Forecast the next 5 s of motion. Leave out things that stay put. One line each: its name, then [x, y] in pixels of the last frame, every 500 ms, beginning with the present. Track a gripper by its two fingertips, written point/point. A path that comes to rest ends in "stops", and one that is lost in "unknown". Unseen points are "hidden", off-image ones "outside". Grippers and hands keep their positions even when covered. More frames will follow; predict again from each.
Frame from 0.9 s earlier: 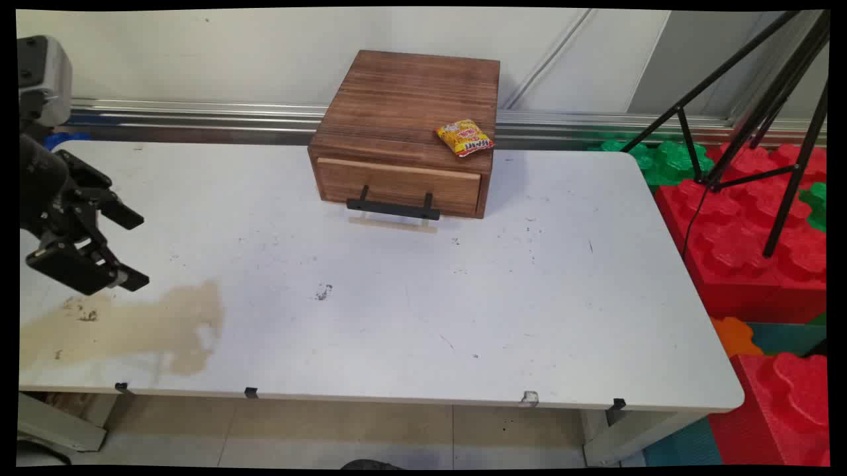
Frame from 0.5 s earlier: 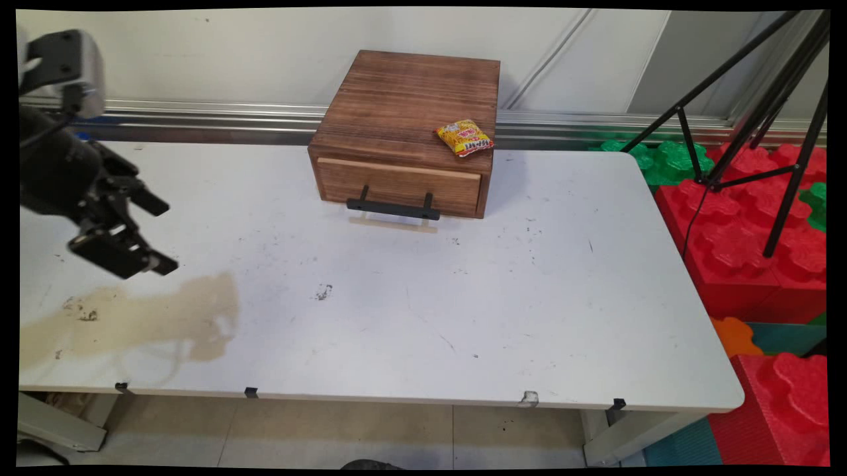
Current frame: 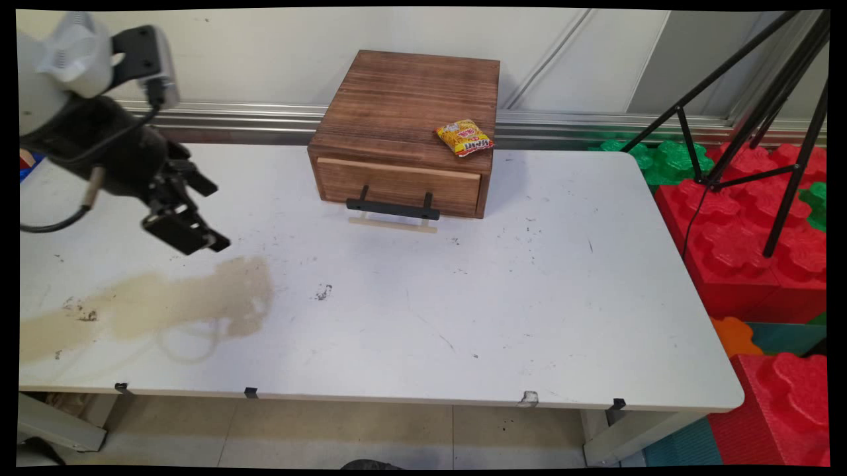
wooden drawer with black handle: [406, 151] [406, 151] [406, 151] [406, 151] [406, 151] [406, 151] [406, 151] [406, 152] [405, 157] [404, 162] [402, 169]
black robot gripper: [225, 245]/[213, 189] [276, 234]/[261, 181] [319, 229]/[306, 177] [350, 225]/[339, 176] [375, 224]/[367, 178] [391, 230]/[386, 186] [401, 240]/[397, 198] [403, 247]/[400, 208] [401, 256]/[399, 216] [399, 266]/[398, 225] [395, 280]/[394, 236]

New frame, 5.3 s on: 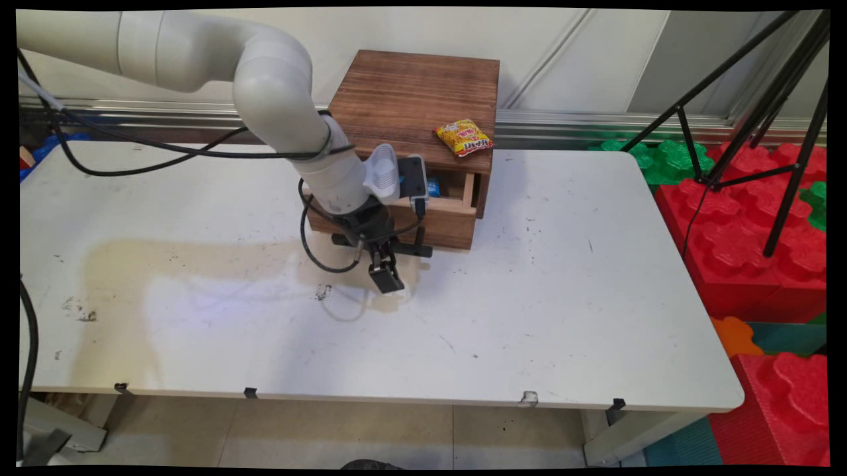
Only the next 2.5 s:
wooden drawer with black handle: [401, 175] [398, 187] [396, 198] [394, 210] [392, 220] [390, 230]
black robot gripper: [392, 288]/[392, 243] [386, 306]/[388, 258] [382, 323]/[383, 273] [376, 341]/[378, 289] [370, 357]/[373, 302] [364, 371]/[369, 315]

